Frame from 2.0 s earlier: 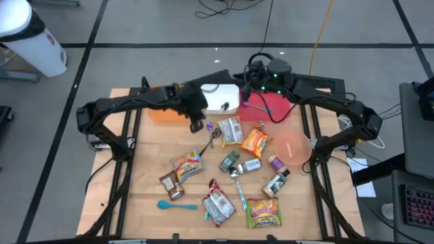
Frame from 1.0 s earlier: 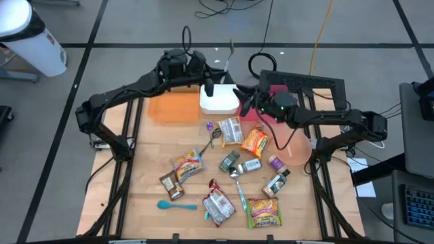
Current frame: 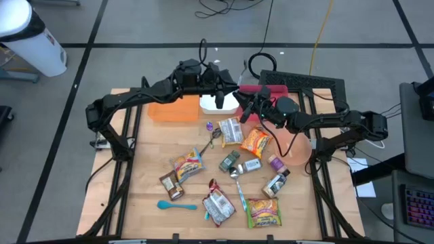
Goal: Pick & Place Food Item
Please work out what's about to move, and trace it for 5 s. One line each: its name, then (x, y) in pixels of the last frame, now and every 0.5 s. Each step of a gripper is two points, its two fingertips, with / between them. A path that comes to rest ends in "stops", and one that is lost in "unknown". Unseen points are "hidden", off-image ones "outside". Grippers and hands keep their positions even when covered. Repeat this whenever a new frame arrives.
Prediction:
metal spoon with light blue handle: (241, 75) (241, 76) (241, 77) (233, 94) (233, 98) (232, 101) (233, 101) (232, 102) (231, 102) (230, 100) (231, 93)
robot's left gripper: (239, 86)/(239, 88) (239, 86)/(239, 88) (234, 84)/(234, 90) (231, 85)/(231, 91) (232, 83)/(231, 90) (232, 82)/(231, 87) (231, 85)/(231, 85) (230, 85)/(230, 85) (227, 84)/(227, 84) (224, 78)/(224, 78) (224, 72)/(224, 72)
robot's right gripper: (234, 92)/(234, 91) (234, 92)/(234, 91) (234, 93)/(235, 93) (233, 110)/(233, 110) (233, 118)/(233, 117) (234, 120)/(234, 119) (234, 120)/(234, 119) (235, 114)/(235, 112) (242, 84)/(243, 79) (254, 72)/(254, 67) (230, 95)/(235, 88)

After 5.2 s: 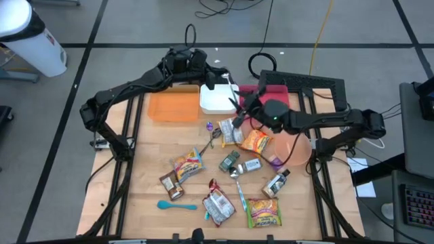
metal spoon with light blue handle: (232, 90) (233, 90) (235, 89) (237, 87) (237, 87) (244, 85) (250, 95) (258, 105) stops
robot's left gripper: (225, 71)/(225, 71) (226, 72)/(226, 72) (227, 70)/(227, 70) (227, 72)/(228, 72) (225, 70)/(227, 72) (202, 51)/(201, 55) (195, 63)/(194, 67) (199, 76)/(198, 81) (202, 76)/(202, 82) stops
robot's right gripper: (229, 97)/(234, 92) (234, 96)/(239, 91) (235, 97)/(239, 93) (239, 94)/(239, 93) (238, 94)/(239, 93) (250, 87)/(251, 86) (255, 103)/(256, 103) (264, 112)/(265, 111) (263, 112)/(263, 111) (259, 111)/(260, 110) (264, 111)/(264, 110)

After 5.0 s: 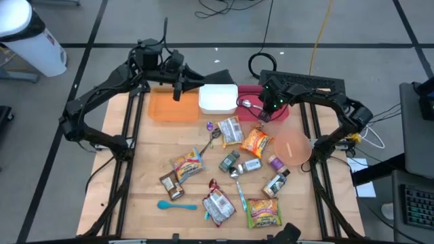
robot's left gripper: (204, 78)/(204, 84) (204, 78)/(204, 84) (204, 78)/(204, 84) (204, 78)/(204, 84) (204, 79)/(204, 85) (187, 92)/(187, 97) (177, 123)/(177, 128) (173, 148)/(174, 153) (169, 157)/(170, 162) (172, 158)/(174, 162) (172, 160)/(175, 163)
robot's right gripper: (264, 111)/(264, 110) (264, 105)/(264, 104) (266, 106)/(267, 106) (266, 108)/(267, 107) (264, 107)/(267, 103) (252, 100)/(256, 96) (232, 117)/(234, 112) (222, 127)/(224, 123) stops

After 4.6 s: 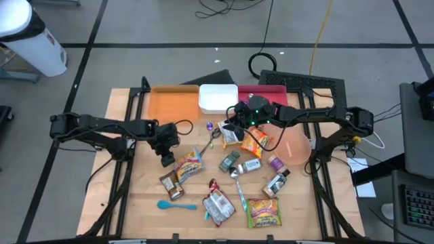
blue and yellow snack bag: (188, 165) (189, 165) (190, 165) (193, 160) (197, 155) (200, 150) (206, 136) (213, 121) (214, 111) (213, 109) (211, 108)
robot's left gripper: (171, 158)/(173, 163) (173, 160)/(175, 164) (174, 161)/(175, 164) (176, 162)/(176, 162) (183, 159)/(183, 159) (194, 144)/(194, 144) (202, 130)/(202, 130) (206, 112)/(206, 112) (206, 103)/(206, 103) stops
robot's right gripper: (223, 127)/(224, 123) (223, 127)/(224, 123) (223, 127)/(224, 123) (223, 127)/(224, 123) (223, 127)/(224, 123) (223, 127)/(224, 123) (218, 119)/(219, 114) (218, 112)/(219, 105) (219, 116)/(221, 109) (222, 116)/(224, 109) (221, 113)/(224, 107)

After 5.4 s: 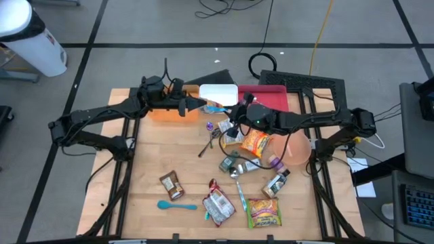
blue and yellow snack bag: (211, 107) (211, 106) (208, 105) (216, 127) (217, 124) (214, 117) (216, 114) (216, 113) (215, 112) (214, 113) (209, 109)
robot's left gripper: (207, 103)/(207, 103) (207, 103)/(207, 103) (205, 97)/(205, 100) (200, 84)/(199, 90) (207, 101)/(207, 108) (211, 110)/(212, 118) (210, 107)/(211, 115) (208, 103)/(210, 111) (208, 105)/(209, 107) (209, 108)/(209, 108) (204, 104)/(204, 104)
robot's right gripper: (223, 109)/(224, 107) (222, 107)/(222, 107) (220, 110)/(220, 110) (218, 116)/(218, 116) (219, 113)/(219, 113) (220, 108)/(220, 108) (218, 105)/(218, 105) (218, 105)/(218, 105) (217, 106)/(217, 106) stops

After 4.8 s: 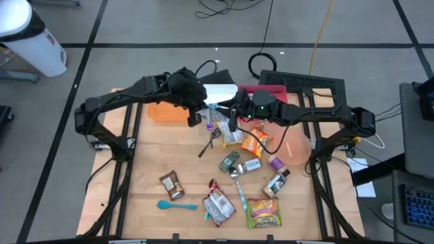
blue and yellow snack bag: (213, 113) (200, 100) (187, 85) (180, 85) (179, 91) (182, 103) (185, 109) (187, 111) (186, 114) (185, 116) (185, 117)
robot's left gripper: (208, 107)/(208, 107) (195, 95)/(195, 95) (181, 80)/(181, 80) (174, 77)/(174, 77) (176, 89)/(176, 89) (181, 103)/(181, 103) (186, 106)/(186, 106) (186, 111)/(186, 111) (188, 112)/(188, 113) (187, 110)/(189, 114) (185, 90)/(188, 96)
robot's right gripper: (216, 109)/(218, 104) (218, 104)/(220, 98) (219, 101)/(222, 96) (219, 102)/(222, 97) (219, 102)/(222, 97) (220, 104)/(223, 99) stops

